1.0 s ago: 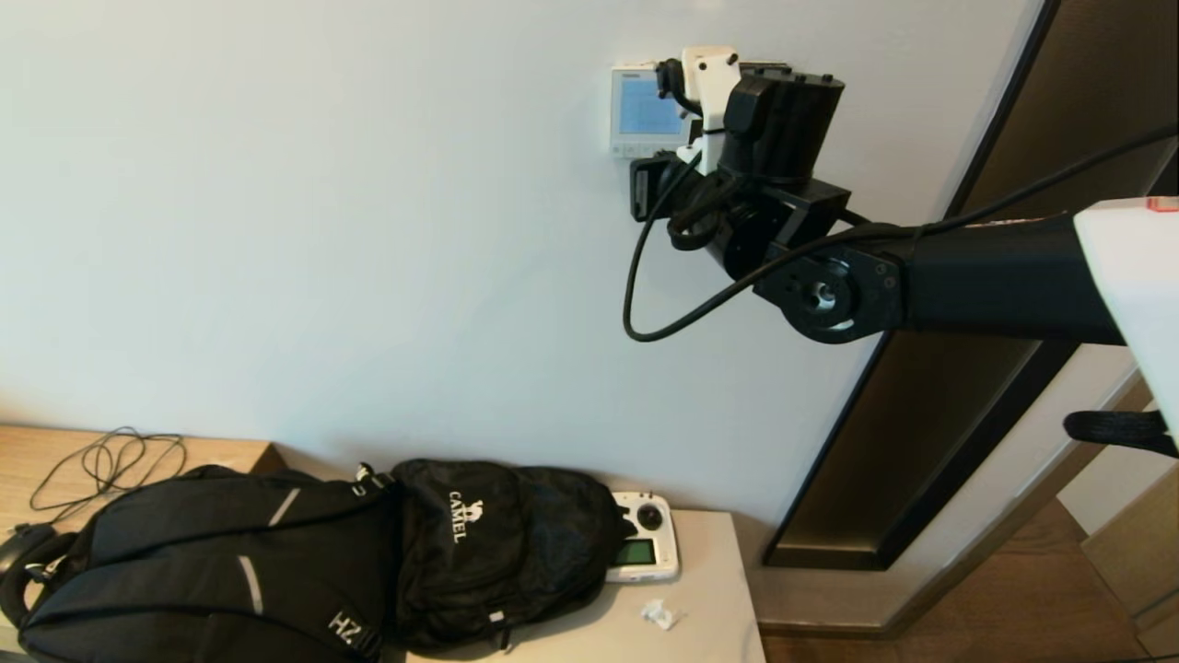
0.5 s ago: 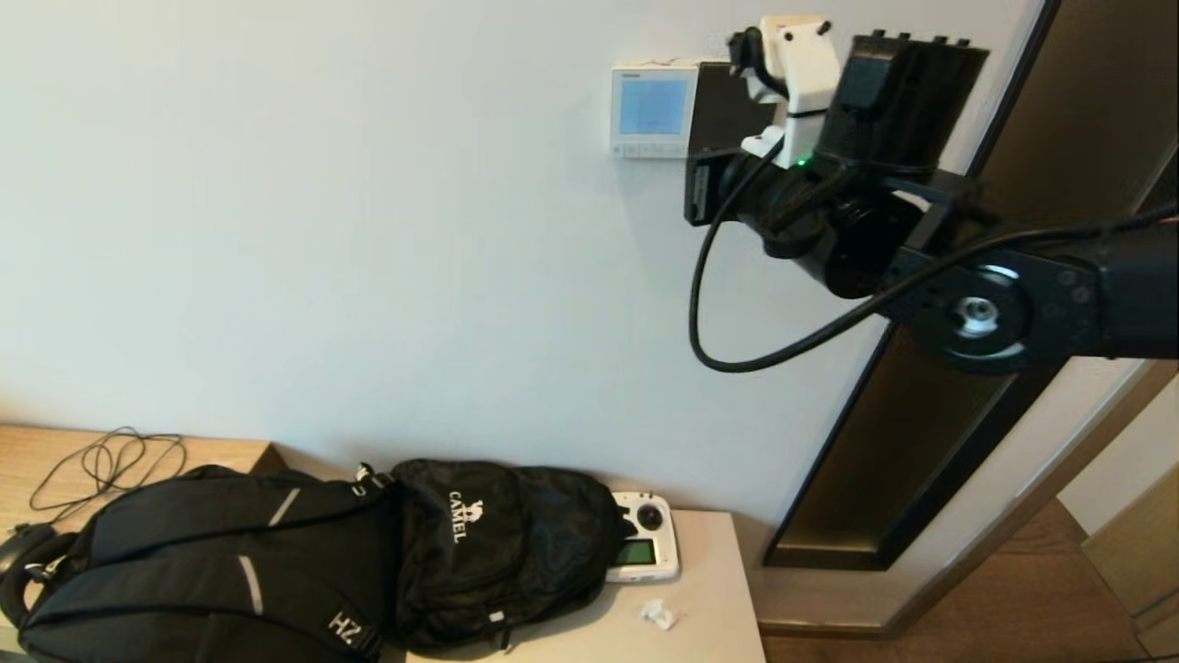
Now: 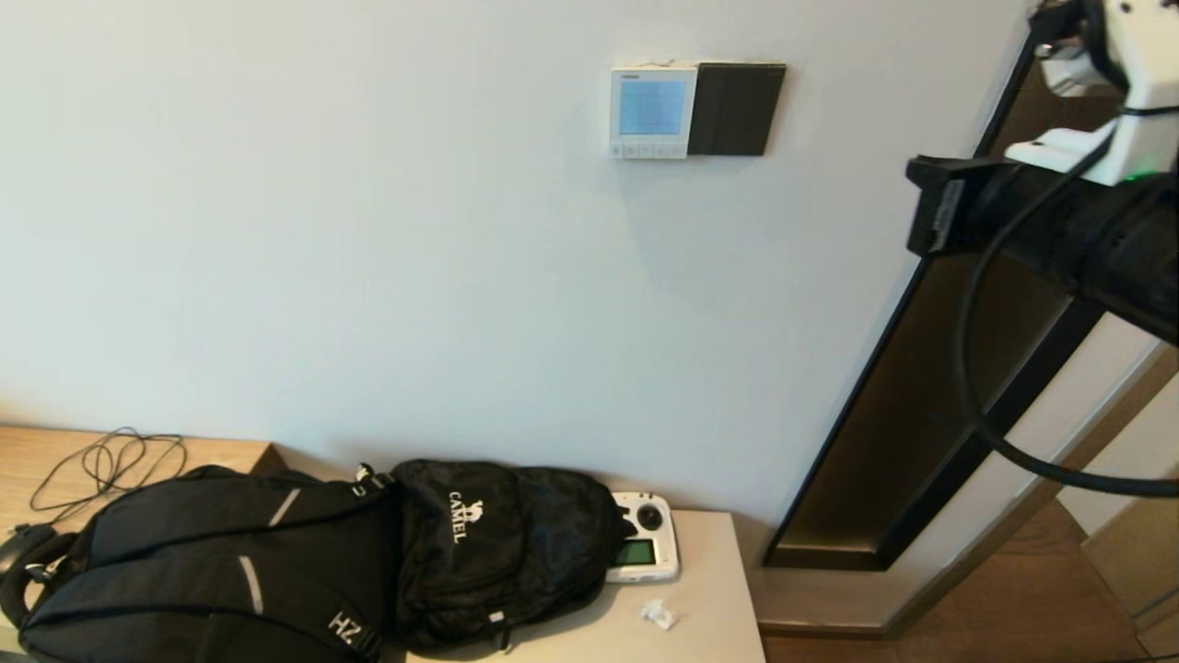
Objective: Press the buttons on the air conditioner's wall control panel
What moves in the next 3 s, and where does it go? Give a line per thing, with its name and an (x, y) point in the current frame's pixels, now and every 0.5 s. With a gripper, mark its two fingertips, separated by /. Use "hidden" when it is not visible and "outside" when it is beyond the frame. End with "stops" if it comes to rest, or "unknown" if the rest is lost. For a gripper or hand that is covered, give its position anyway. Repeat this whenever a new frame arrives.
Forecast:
robot's right gripper: (908, 156)/(912, 156) (1110, 234)/(1116, 233) (1174, 467)/outside (1158, 648)/(1162, 646) outside outside outside

